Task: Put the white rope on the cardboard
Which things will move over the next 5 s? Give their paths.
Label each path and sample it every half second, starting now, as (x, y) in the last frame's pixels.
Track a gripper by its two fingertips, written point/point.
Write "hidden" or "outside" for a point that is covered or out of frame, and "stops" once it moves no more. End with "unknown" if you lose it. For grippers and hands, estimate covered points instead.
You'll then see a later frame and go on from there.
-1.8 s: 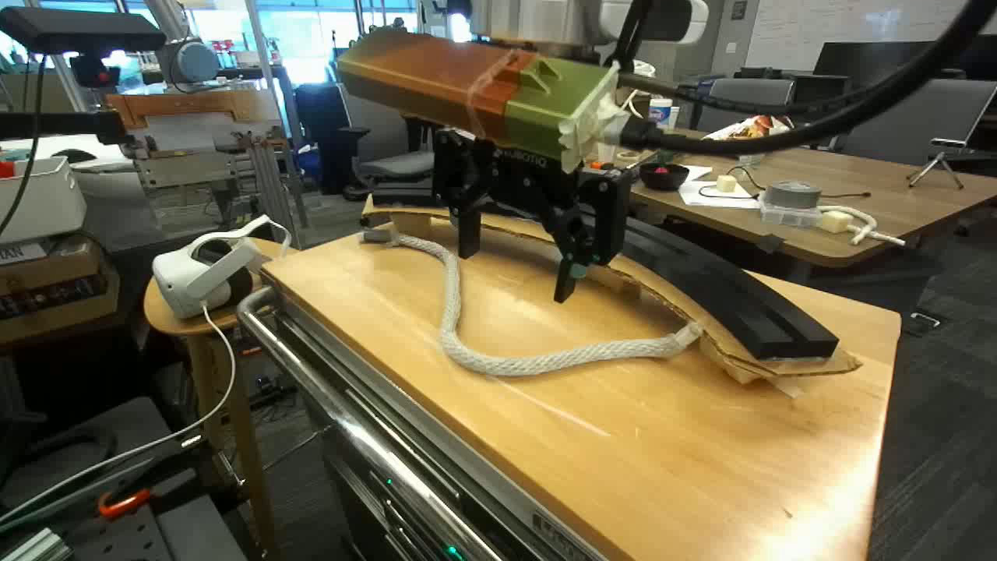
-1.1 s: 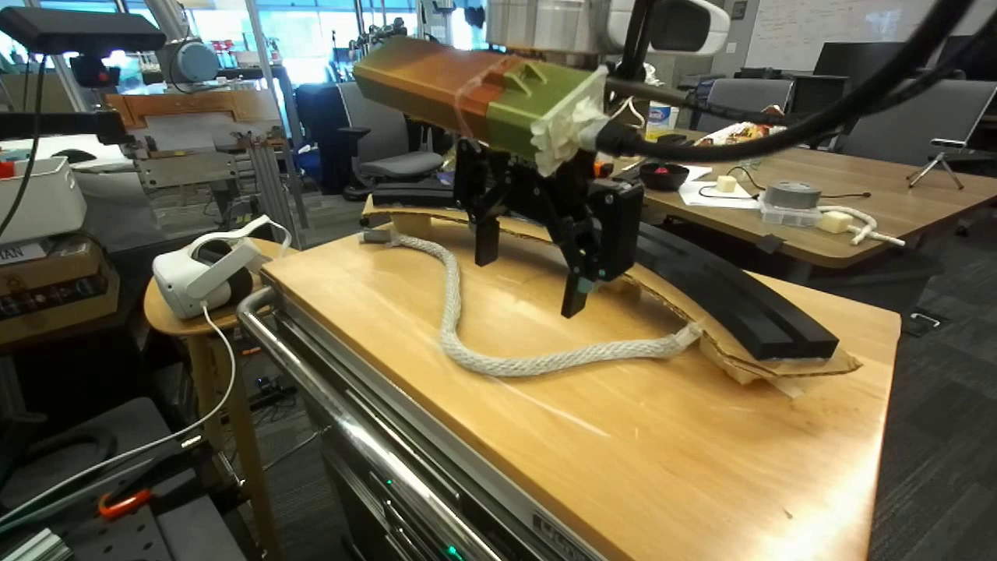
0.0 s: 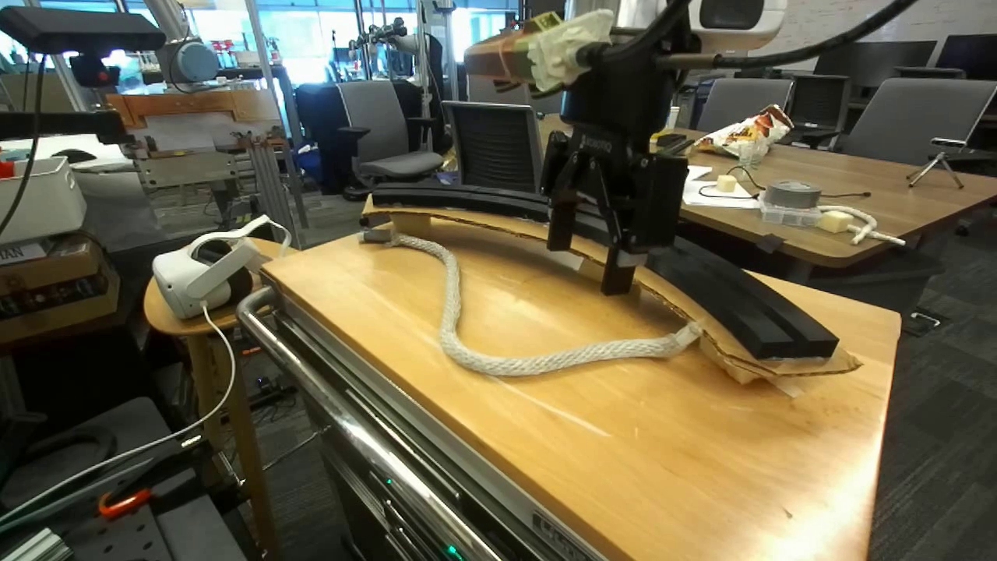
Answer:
white rope: (511, 330) (511, 330) (511, 330) (511, 330) (527, 323) (547, 314) (541, 285) (532, 261) (545, 274) (559, 293) (583, 307)
gripper: (613, 293)/(560, 253) (613, 299)/(566, 259) (597, 324)/(576, 281) (600, 366)/(587, 329) (604, 367)/(600, 355) (624, 357)/(622, 350) (660, 221)/(659, 214) (602, 171)/(601, 165) (633, 173)/(631, 167) (690, 251)/(688, 246) (726, 289)/(716, 274)

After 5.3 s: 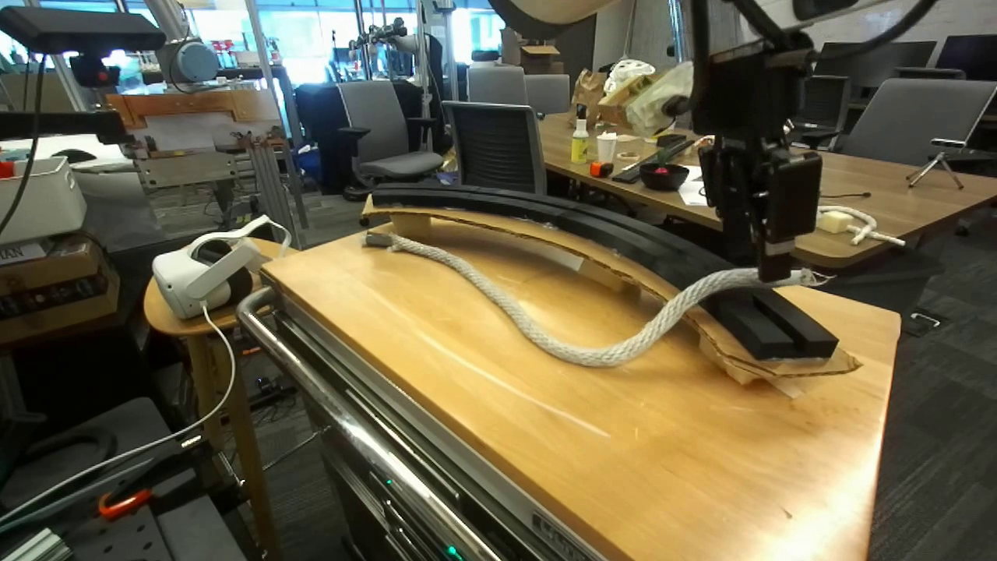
gripper: (773, 279)/(740, 257) (780, 243)/(688, 231) (590, 330)/(545, 275) (572, 345)/(530, 286) (464, 290)/(460, 231) (446, 271)/(451, 213) (478, 314)/(495, 264) (481, 322)/(503, 274) (519, 342)/(556, 302) (522, 349)/(561, 309) (531, 348)/(567, 308)

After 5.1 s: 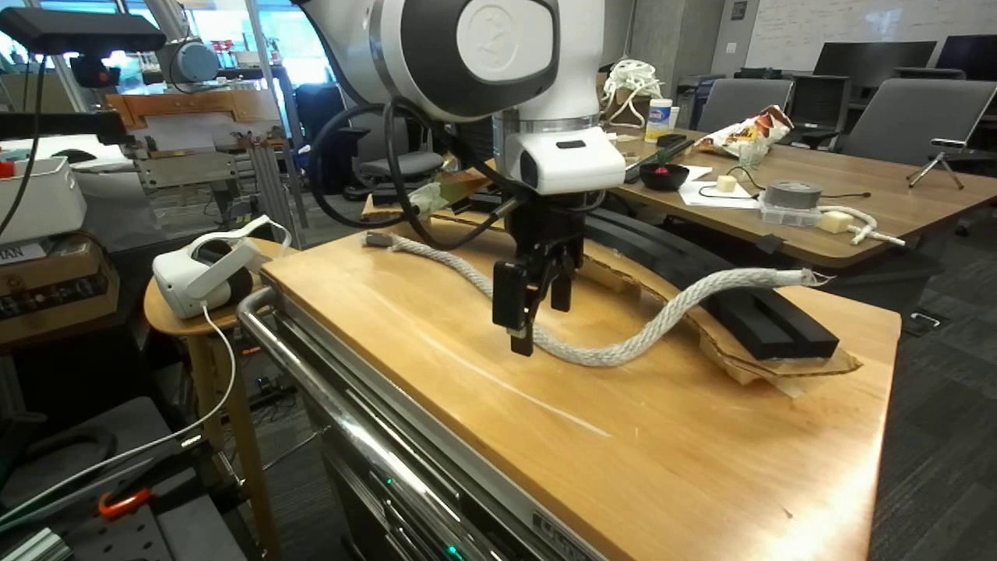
white rope: (598, 309) (598, 309) (618, 315) (636, 316) (639, 283) (646, 239) (685, 218) (685, 221) (685, 224) (635, 230) (609, 240)
gripper: (524, 351)/(559, 311) (524, 348)/(543, 325) (534, 336)/(538, 330) (559, 296)/(562, 291) (600, 223)/(601, 217) (668, 156)/(665, 152) (716, 127)/(710, 127) (743, 108)/(736, 111) (708, 138)/(702, 142) (642, 160)/(636, 162) (612, 194)/(607, 194)

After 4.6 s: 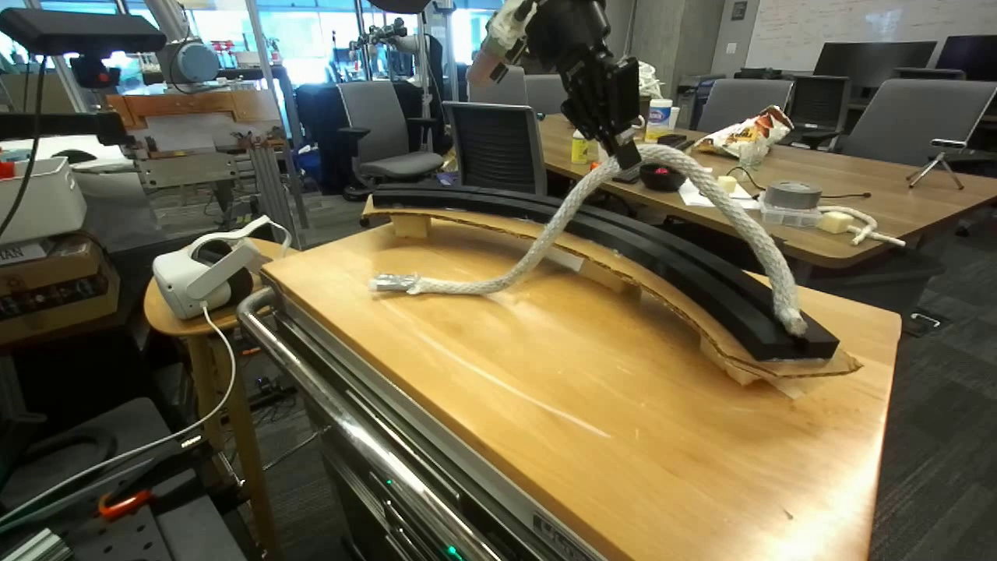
white rope: (620, 232) (606, 242) (588, 243) (566, 242) (564, 244) (582, 246) stops
gripper: (633, 165)/(627, 166) (611, 197)/(607, 197) (597, 191)/(593, 191) (573, 199)/(570, 198) (581, 198)/(579, 196) (605, 210)/(604, 208) (605, 226)/(605, 224) (601, 222)/(601, 220) (596, 214)/(597, 211) (604, 224)/(609, 217) (622, 227)/(632, 200)

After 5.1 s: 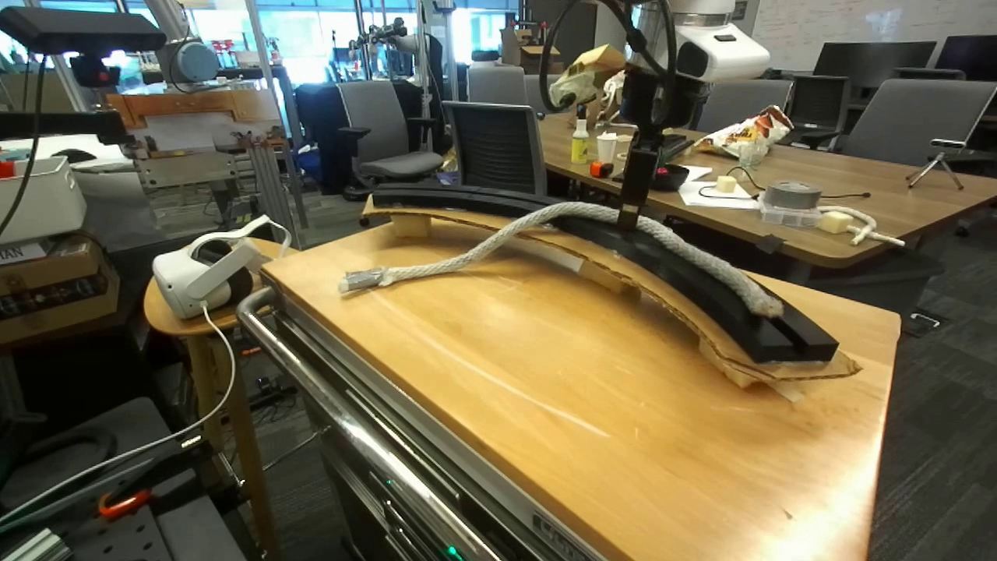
gripper: (626, 227)/(634, 198) (622, 228)/(629, 196) (641, 247)/(627, 207) (630, 192)/(593, 142) (616, 204)/(581, 153) (599, 179)/(547, 165) (501, 164)/(459, 157) (484, 198)/(447, 183) (440, 250)/(412, 227) (437, 255)/(410, 232) (419, 280)/(392, 257)

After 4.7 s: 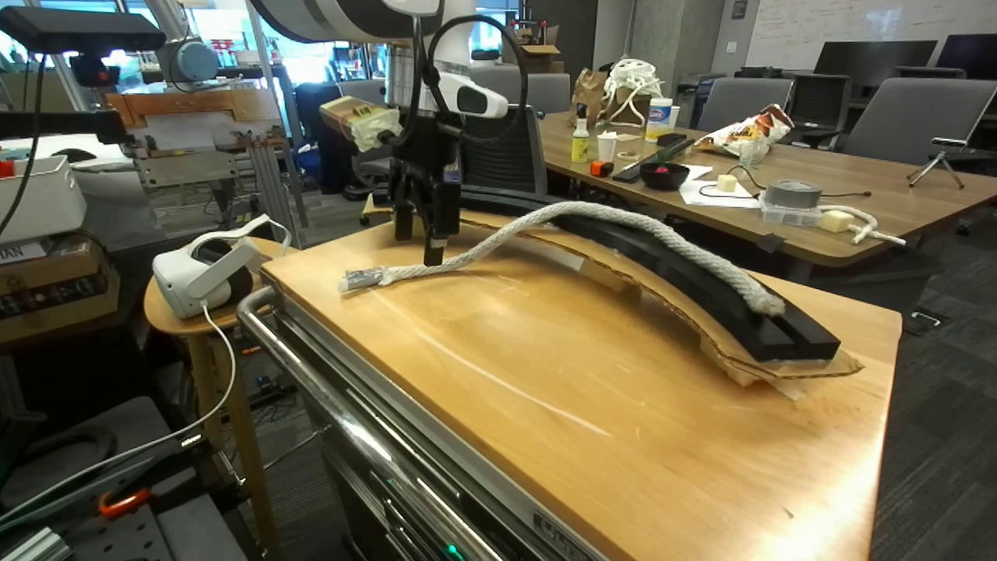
white rope: (578, 248) (578, 248) (578, 248) (579, 249) (580, 249) (588, 245) (620, 254) (629, 249) (633, 241) (637, 233) (640, 225)
gripper: (432, 265)/(404, 241) (411, 289)/(384, 266) (409, 296)/(382, 273) (400, 292)/(388, 282) (388, 282)/(386, 280) (396, 247)/(394, 245) (433, 219)/(432, 215) (450, 199)/(449, 195) (467, 146)/(465, 142) (496, 97)/(492, 96) (494, 102)/(489, 102)

